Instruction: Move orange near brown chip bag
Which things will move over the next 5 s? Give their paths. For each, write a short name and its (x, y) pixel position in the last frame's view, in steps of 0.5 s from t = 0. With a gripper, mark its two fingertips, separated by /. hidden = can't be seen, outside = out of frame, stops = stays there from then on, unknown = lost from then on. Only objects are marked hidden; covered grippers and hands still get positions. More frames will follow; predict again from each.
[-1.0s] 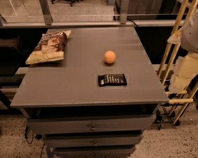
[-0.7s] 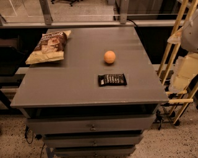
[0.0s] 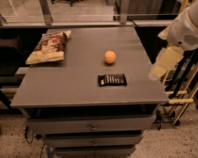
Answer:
orange: (110, 57) (110, 57) (110, 57) (110, 57) (110, 57) (110, 57) (109, 55) (108, 53) (107, 53) (102, 50) (94, 48)
robot gripper: (153, 77)/(160, 36) (131, 69)/(145, 35) (116, 64)/(134, 37) (110, 65)/(128, 42) (105, 68)/(121, 47) (106, 65)/(116, 50) (106, 61)/(113, 50) (105, 59)/(112, 49) (104, 59)/(111, 49) (100, 56)/(106, 46) (92, 54)/(98, 44)

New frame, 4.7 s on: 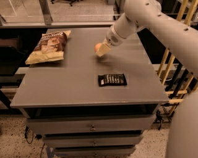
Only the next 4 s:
orange: (100, 49) (91, 48) (83, 47) (75, 47) (73, 48) stops
robot gripper: (98, 55)/(104, 45) (90, 54)/(95, 44) (81, 53)/(86, 43) (74, 52)/(79, 42) (72, 53)/(77, 43) (71, 54)/(77, 43) (71, 55)/(76, 43) (69, 60)/(78, 39) (71, 61)/(79, 39)

